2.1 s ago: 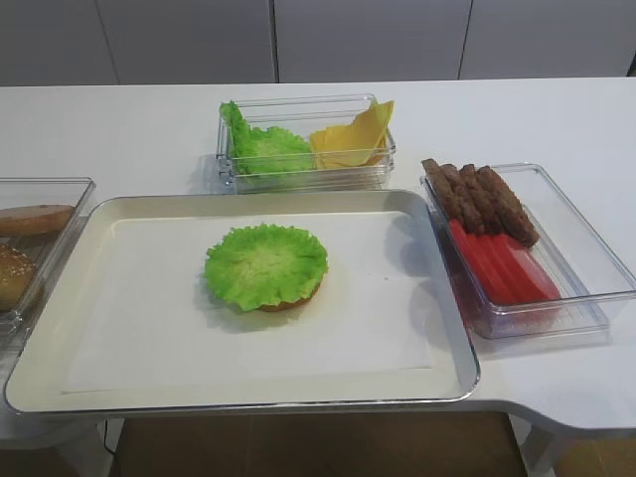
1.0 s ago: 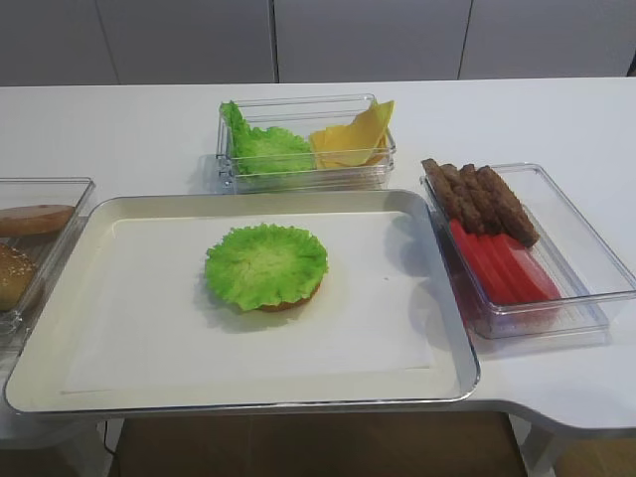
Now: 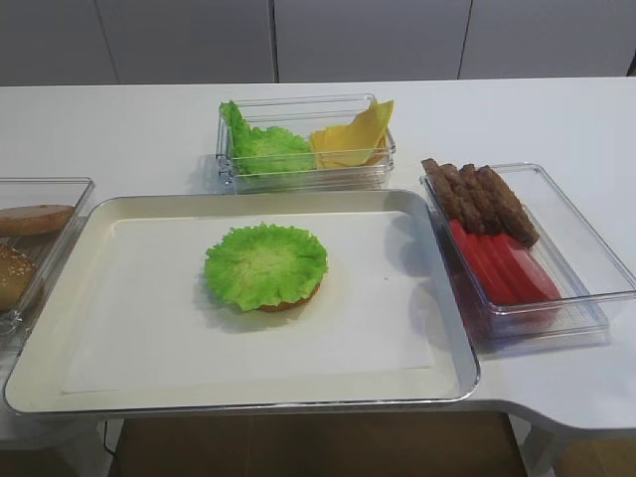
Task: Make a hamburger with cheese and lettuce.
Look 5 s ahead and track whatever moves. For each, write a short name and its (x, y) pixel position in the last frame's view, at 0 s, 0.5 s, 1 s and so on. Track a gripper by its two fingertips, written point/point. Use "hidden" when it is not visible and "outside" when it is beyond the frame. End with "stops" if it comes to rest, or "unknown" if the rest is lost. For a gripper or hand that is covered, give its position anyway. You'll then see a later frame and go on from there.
robot's right gripper: outside outside (587, 222)/outside (482, 209)/(544, 211) (426, 231)/(484, 226) (423, 252)/(479, 245) (420, 258)/(476, 251) (419, 258)/(476, 251) (424, 256)/(476, 250) (425, 254)/(473, 249) (430, 255)/(472, 250)

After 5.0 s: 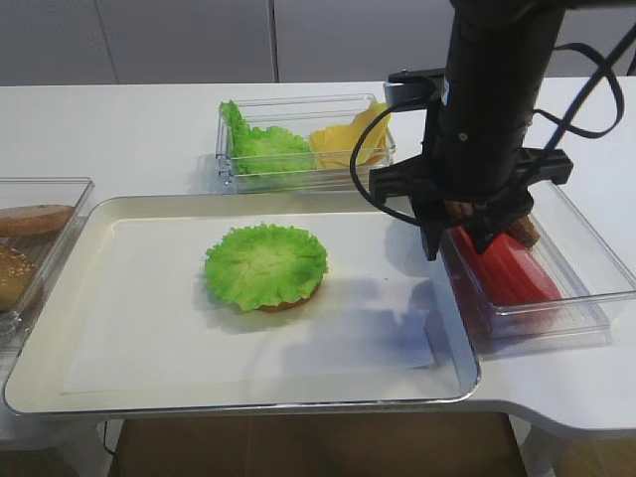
red tomato slice: (474, 266) (474, 267) (473, 269) (458, 251) (450, 231) (437, 207) (422, 190) (388, 172) (353, 189) (319, 206) (312, 212)
clear bin of patties and tomato slices: (527, 248) (527, 249) (527, 251) (517, 246) stops
robot's right gripper: (429, 255)/(472, 250) (437, 256)/(465, 253) (443, 256)/(463, 254) (439, 227)/(448, 226) (428, 208)/(437, 208) (434, 181)/(444, 181) (426, 181)/(435, 181) (361, 144)/(370, 143) (313, 160)/(322, 159) (305, 187)/(313, 186) (304, 191)/(313, 190)

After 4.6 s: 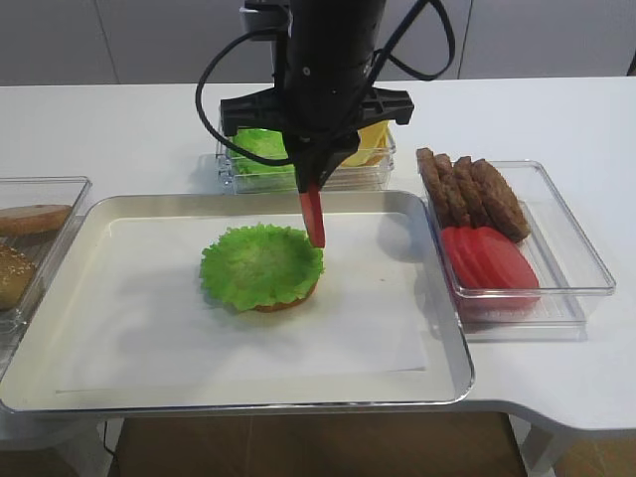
red tomato slice: (312, 210) (312, 212) (311, 214) (312, 217) (313, 219) (314, 221) (311, 224) (310, 225) (308, 226) (304, 228) (306, 218)
bottom bun with lettuce leaf: (261, 267) (261, 267) (261, 267) (261, 267) (261, 267) (261, 267) (259, 269) (258, 270) (254, 272) (250, 275) (249, 275)
robot's right gripper: (304, 186)/(313, 185) (305, 191)/(313, 190) (304, 192)/(313, 191) (304, 192)/(312, 191) (304, 192)/(312, 191) (303, 197)/(312, 196) (299, 201)/(307, 200) (298, 201)/(306, 200) (297, 201)/(306, 200) (290, 205)/(299, 204) (297, 193)/(306, 192)

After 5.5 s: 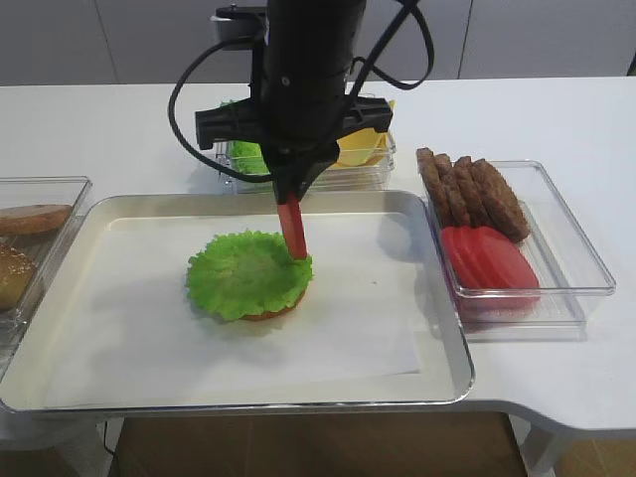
red tomato slice: (292, 222) (295, 220) (294, 225) (293, 227) (293, 229) (294, 231) (295, 233) (293, 233) (291, 233) stops
robot's right gripper: (283, 198)/(292, 197) (286, 197)/(295, 196) (285, 202)/(294, 201) (284, 202)/(292, 201) (286, 201)/(295, 200) (287, 201)/(295, 200) (285, 209)/(294, 207) (280, 211)/(291, 210) (274, 214)/(291, 211) (270, 215)/(288, 213) (264, 217)/(288, 214)

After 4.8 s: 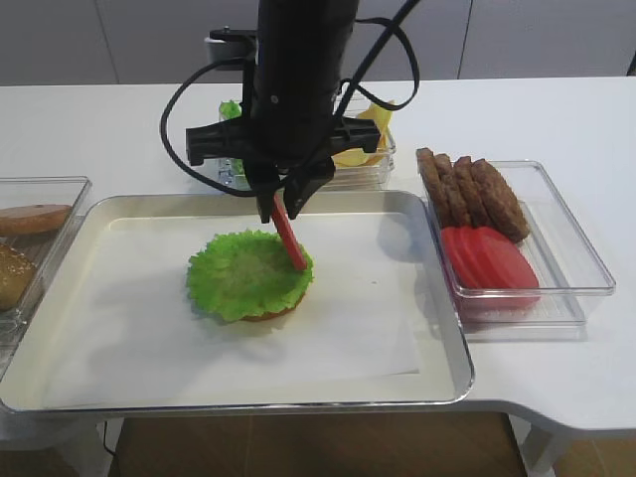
red tomato slice: (287, 234) (285, 234) (255, 249) (249, 258) stops
robot's right gripper: (265, 217)/(288, 214) (263, 218)/(287, 215) (247, 221)/(294, 216) (239, 223)/(287, 220) (260, 178)/(309, 172) (349, 171)/(399, 159) (464, 223)/(518, 203) (603, 236)/outside outside outside outside

